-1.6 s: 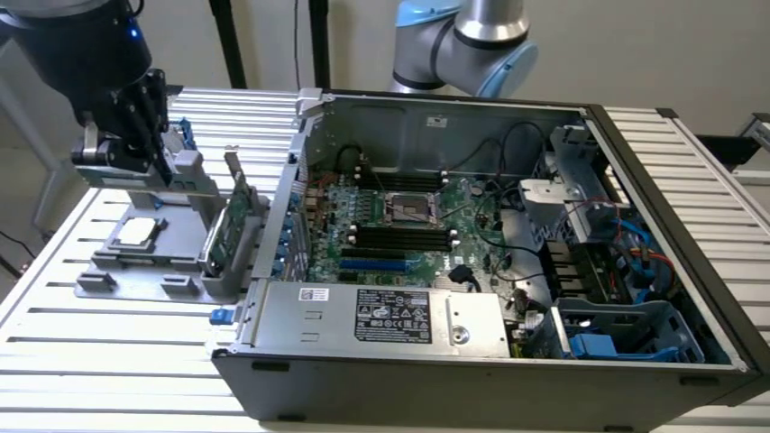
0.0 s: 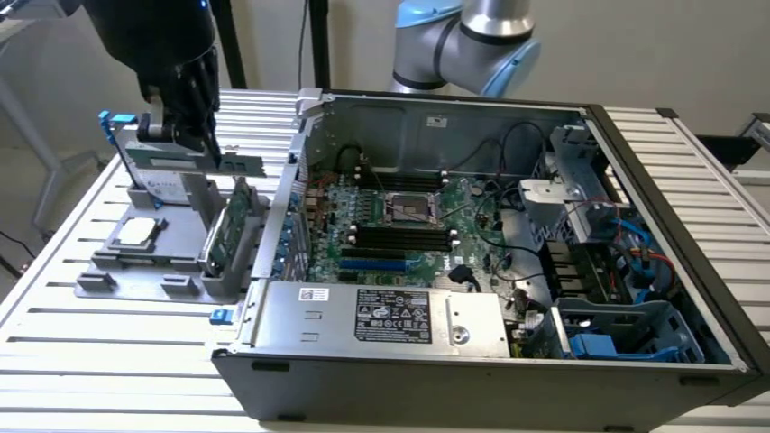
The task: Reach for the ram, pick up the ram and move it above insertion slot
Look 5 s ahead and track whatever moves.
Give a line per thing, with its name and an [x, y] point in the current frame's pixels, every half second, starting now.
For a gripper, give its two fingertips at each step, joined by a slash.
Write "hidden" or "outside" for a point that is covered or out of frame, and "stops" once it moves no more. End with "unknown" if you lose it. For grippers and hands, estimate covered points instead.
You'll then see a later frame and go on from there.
green RAM stick: [196, 161] [215, 159] [235, 157] [258, 155] [281, 153] [304, 151] [324, 150] [342, 148] [360, 147] [378, 145] [394, 143]
gripper: [220, 163]/[220, 166] [238, 159]/[238, 162] [259, 157]/[259, 160] [282, 155]/[282, 158] [305, 154]/[305, 157] [328, 152]/[328, 155] [350, 151]/[350, 154] [372, 152]/[372, 154] [392, 152]/[393, 155] [404, 149]/[405, 152] [414, 145]/[415, 148]

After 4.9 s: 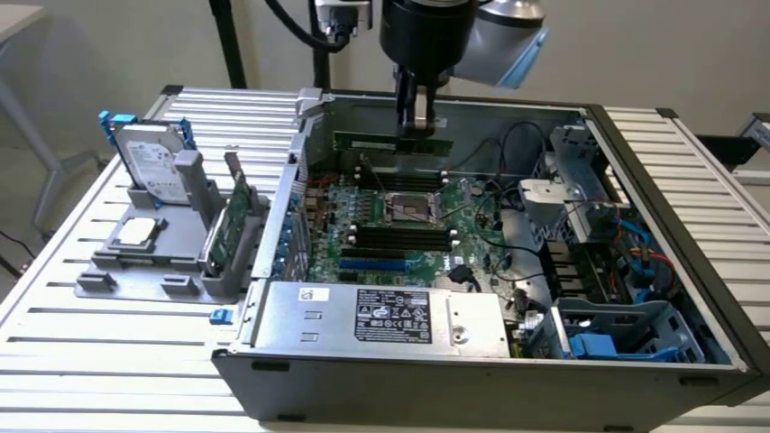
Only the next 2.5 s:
green RAM stick: [392, 144] [401, 140] [406, 137] stops
gripper: [413, 146]/[413, 149] [421, 142]/[421, 144] [426, 138]/[426, 140] stops

